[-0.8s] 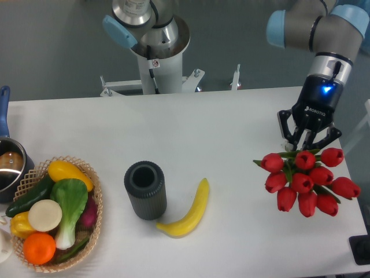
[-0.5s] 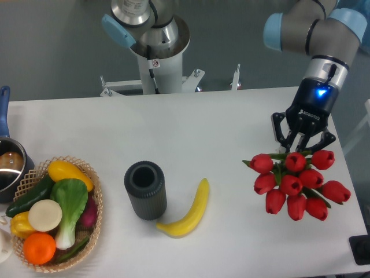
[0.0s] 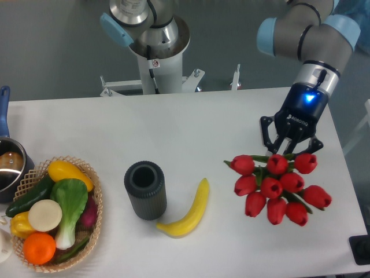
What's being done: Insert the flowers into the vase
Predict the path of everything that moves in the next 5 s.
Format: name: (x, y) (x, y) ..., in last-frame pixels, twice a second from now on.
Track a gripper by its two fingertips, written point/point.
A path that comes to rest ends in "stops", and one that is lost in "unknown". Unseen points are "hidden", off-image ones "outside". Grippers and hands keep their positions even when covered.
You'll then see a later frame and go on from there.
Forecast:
bouquet of red tulips: (278, 187) (242, 194) (190, 175) (133, 151) (107, 137) (108, 137) (114, 143) (120, 150) (125, 154) (129, 159) (130, 163)
gripper: (276, 173)/(269, 170) (247, 187)/(240, 182) (203, 182)/(196, 176) (147, 171)/(142, 165) (121, 159)/(117, 152) (125, 161)/(120, 154) (131, 167)/(127, 161) (135, 173)/(131, 166) (140, 174)/(135, 167) (141, 177)/(136, 170) (142, 183)/(136, 175)

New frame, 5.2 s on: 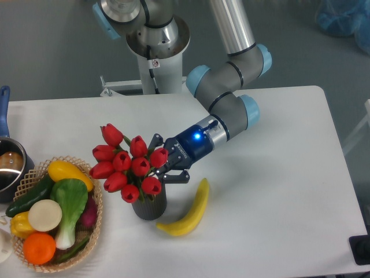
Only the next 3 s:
bouquet of red tulips: (130, 164) (124, 166) (122, 169) (121, 173) (124, 171) stops
gripper: (142, 183)/(137, 176) (140, 182)/(134, 173) (142, 183)/(133, 171) (144, 185)/(132, 168) (163, 188)/(140, 160) (210, 178)/(183, 156) (293, 141)/(258, 130)

